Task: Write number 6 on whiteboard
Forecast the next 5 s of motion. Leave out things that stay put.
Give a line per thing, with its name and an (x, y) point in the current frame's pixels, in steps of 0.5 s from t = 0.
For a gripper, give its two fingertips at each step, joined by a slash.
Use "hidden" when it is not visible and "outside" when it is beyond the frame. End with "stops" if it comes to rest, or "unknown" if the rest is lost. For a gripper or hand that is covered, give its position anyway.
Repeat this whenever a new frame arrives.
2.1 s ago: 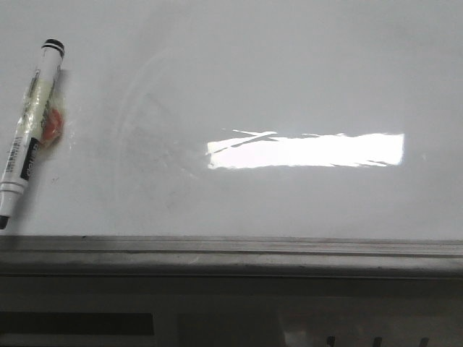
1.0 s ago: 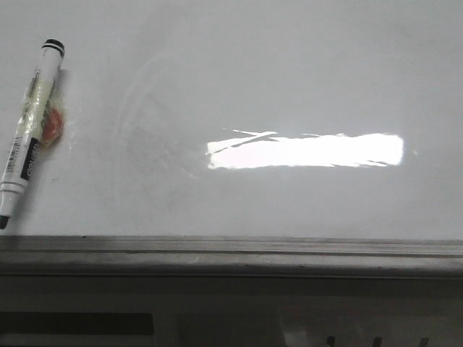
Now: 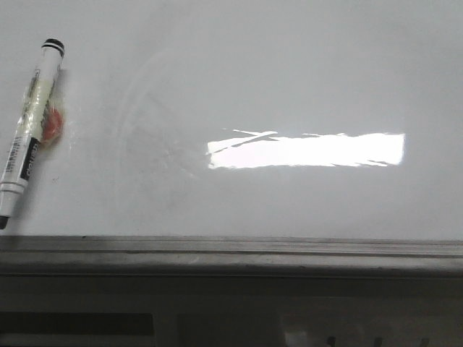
white marker with taped red magnet: (30, 133) (30, 133) (30, 133) (30, 133) (30, 133) (30, 133) (42, 129) (77, 113) (128, 85) (162, 65) (173, 47)
left gripper: outside outside outside outside outside (51, 145)/(7, 139) (56, 149)/(24, 140) (85, 141)/(59, 125) (131, 120)/(105, 96) (162, 106)/(137, 75) (178, 93)/(152, 54)

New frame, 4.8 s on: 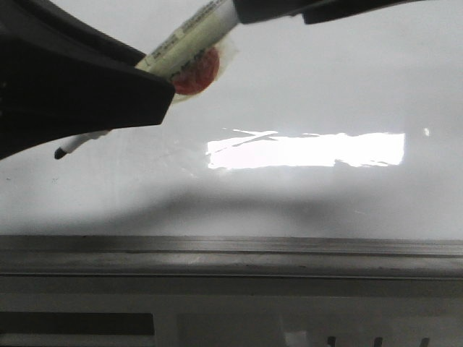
white marker with taped red magnet: (166, 60) (182, 28) (185, 30) (199, 15) (207, 7) (195, 32) (182, 56) (158, 76) (124, 89) (125, 87) (120, 90)
left gripper: (167, 105)/(143, 69) (194, 75)/(165, 30) (191, 85)/(163, 39) outside outside outside outside outside (84, 151)/(60, 107) (104, 161)/(85, 132) (101, 163)/(82, 135)
right gripper: (239, 7)/(304, 12) outside outside outside outside outside outside (150, 21)/(192, 27) (106, 29)/(159, 36) stops

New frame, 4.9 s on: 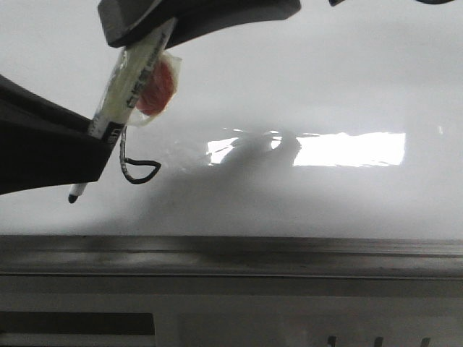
white marker with taped red magnet: (127, 87) (91, 101) (55, 114) (35, 124) (36, 127) (38, 130) stops
left gripper: (105, 163)/(87, 132) (82, 165)/(61, 145) (60, 167)/(36, 158) (46, 168)/(20, 166) outside outside outside outside outside outside outside

